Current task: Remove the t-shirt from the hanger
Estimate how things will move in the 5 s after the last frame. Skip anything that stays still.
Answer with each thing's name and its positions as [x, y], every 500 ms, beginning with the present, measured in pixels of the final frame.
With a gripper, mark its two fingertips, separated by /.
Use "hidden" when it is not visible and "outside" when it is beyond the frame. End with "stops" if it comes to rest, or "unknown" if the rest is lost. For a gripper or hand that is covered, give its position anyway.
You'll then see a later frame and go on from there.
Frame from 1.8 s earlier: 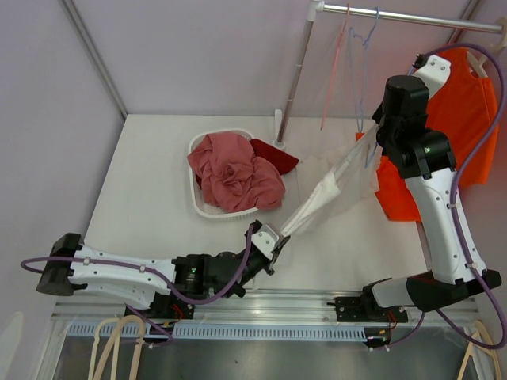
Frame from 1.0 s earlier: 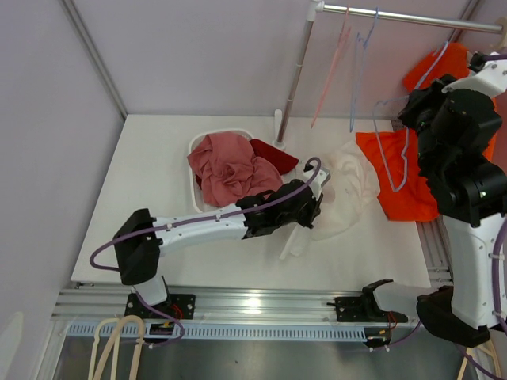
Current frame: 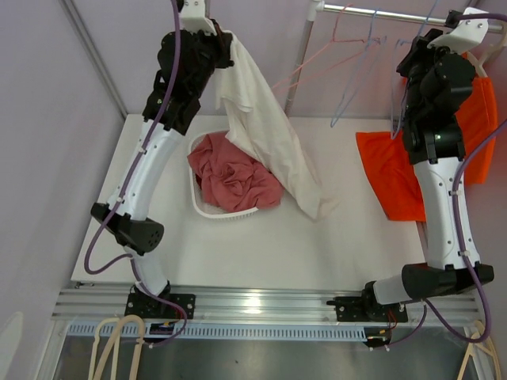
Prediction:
white t-shirt: [269, 129] [244, 119] [252, 156] [257, 167] stops
blue wire hanger: [407, 76] [398, 68] [398, 65] [393, 65] [389, 67] [385, 68] [387, 77] [388, 78] [386, 74] [380, 74] [381, 71]
robot's left gripper: [229, 35]/[229, 35] [189, 24]/[189, 24] [207, 139]/[207, 139] [235, 175]/[235, 175] [222, 168]/[246, 162] [208, 133]/[235, 129] [206, 135]/[234, 131] [210, 137]/[238, 134] [218, 146]/[246, 145] [220, 154]/[249, 156] [229, 144]/[260, 149]
robot's right gripper: [417, 38]/[417, 38] [401, 39]/[401, 39] [408, 32]/[408, 32] [402, 28]/[402, 28] [397, 35]/[397, 35] [395, 38]/[395, 38] [389, 44]/[397, 44] [427, 33]/[443, 37] [456, 50]/[483, 58] [474, 75]/[496, 82] [492, 70]/outside

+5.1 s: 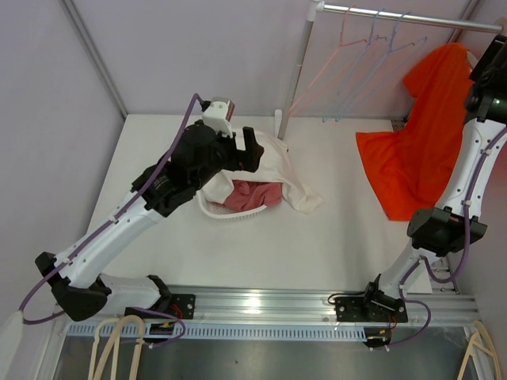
orange t-shirt: [431, 137] [431, 137] [431, 137] [418, 133] [415, 128] [410, 128] [380, 169] [351, 193] [343, 206] stops
robot's left gripper: [231, 143]/[262, 149] [240, 144]/[271, 151] [238, 144]/[270, 152] [237, 143]/[268, 151] [236, 144]/[267, 153] [232, 146]/[263, 155] [257, 177]/[283, 202] [291, 202]/[310, 236] [304, 205]/[321, 242] [317, 200]/[336, 236] [321, 213]/[321, 213]
robot's right gripper: [490, 66]/outside [482, 58]/[495, 63] [480, 55]/[488, 58] [478, 56]/[478, 56] [465, 45]/[466, 45] [462, 45]/[463, 46] [427, 92]/[427, 92] [384, 111]/[384, 111] [381, 115]/[381, 115] [377, 113]/[377, 114] [376, 112]/[377, 112]

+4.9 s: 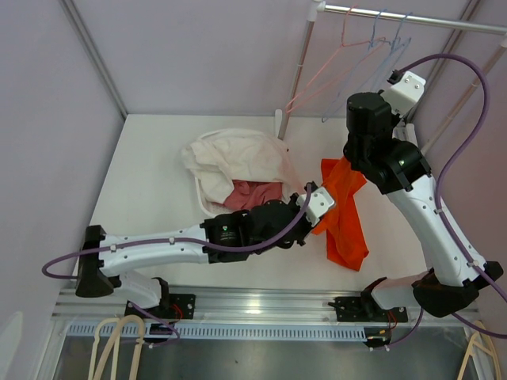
orange t-shirt: [344, 206] [329, 211] [318, 216] [329, 210] [336, 193] [343, 195] [321, 211] [307, 212] [281, 175] [254, 136] [239, 139]
beige hanger: hidden [363, 154] [363, 154] [367, 145] [365, 143] [384, 164] [378, 189] [386, 192] [398, 161] [411, 128] [418, 96]
robot's left gripper: [322, 214]/[323, 216] [299, 219]/[299, 219] [280, 248]/[280, 248] [291, 274]/[291, 274] [322, 242]/[322, 242] [325, 225]/[325, 225] [277, 228]/[277, 228] [252, 209]/[252, 209] [262, 126]/[262, 126] [218, 25]/[218, 25] [166, 63]/[166, 63]
robot's right gripper: [376, 112]/[376, 112] [382, 112]/[382, 112] [397, 110]/[397, 110] [399, 100]/[399, 100] [376, 102]/[376, 102] [396, 121]/[396, 121] [369, 150]/[370, 150] [386, 150]/[387, 151] [435, 137]/[436, 137] [440, 93]/[440, 93] [446, 60]/[446, 60]

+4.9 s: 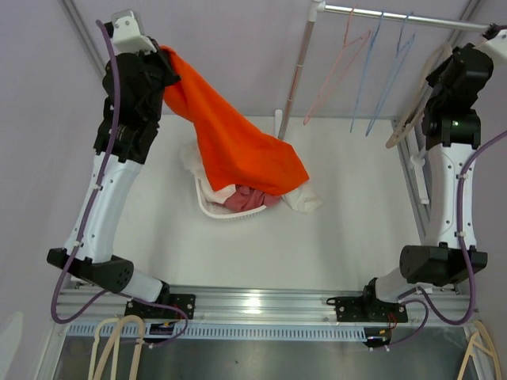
orange t-shirt: [238, 136] [248, 161] [253, 172] stops
beige hanger: [417, 99] [418, 78] [416, 64] [411, 64] [406, 73] [404, 75] [411, 75] stops
robot's left gripper: [167, 52]/[167, 52] [223, 171]/[223, 171] [251, 187]/[251, 187] [233, 170]/[258, 166] [224, 156]/[251, 152] [223, 158]/[250, 155] [218, 159]/[245, 156] [213, 165]/[241, 163] [199, 170]/[227, 168] [198, 174]/[225, 170] [198, 175]/[225, 172]
robot's right gripper: [450, 64]/[450, 64] [442, 37]/[442, 37] [434, 26]/[434, 26] [428, 27]/[428, 27] [418, 41]/[418, 41] [414, 47]/[416, 47] [417, 47]/[428, 50] [418, 63]/[455, 74] [335, 142]/[363, 143] [290, 186]/[313, 189] [277, 192]/[296, 200]

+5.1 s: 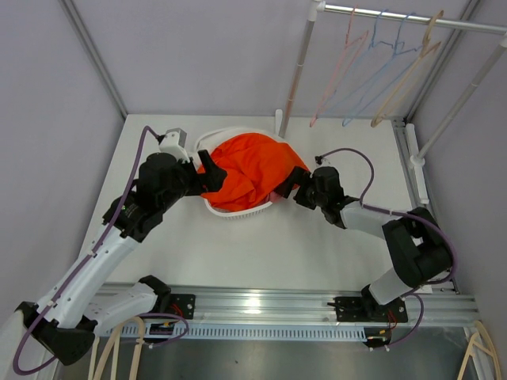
white t-shirt: [257, 165] [257, 165] [253, 164] [253, 164] [253, 164] [247, 162] [246, 168] stops
orange t-shirt: [252, 172] [249, 170] [249, 168] [249, 168] [249, 168] [237, 163] [230, 171] [230, 172] [232, 171] [235, 169] [235, 169]
robot's left gripper: [198, 175]/[225, 172] [195, 177]/[222, 174] [196, 178]/[223, 176] [198, 178]/[224, 176] [198, 179]/[225, 177] [198, 180]/[225, 178] [198, 180]/[224, 179] [196, 181]/[223, 179] [196, 181]/[223, 179] [190, 185]/[216, 184] [179, 201]/[205, 200]
robot's right gripper: [276, 189]/[294, 197] [273, 178]/[288, 184] [270, 175]/[280, 177] [277, 175]/[288, 177] [284, 174]/[284, 174] [259, 153]/[259, 153] [227, 170]/[227, 170] [232, 174]/[233, 174] [231, 172]/[243, 169] [264, 178]/[293, 171] [322, 191]/[353, 190]

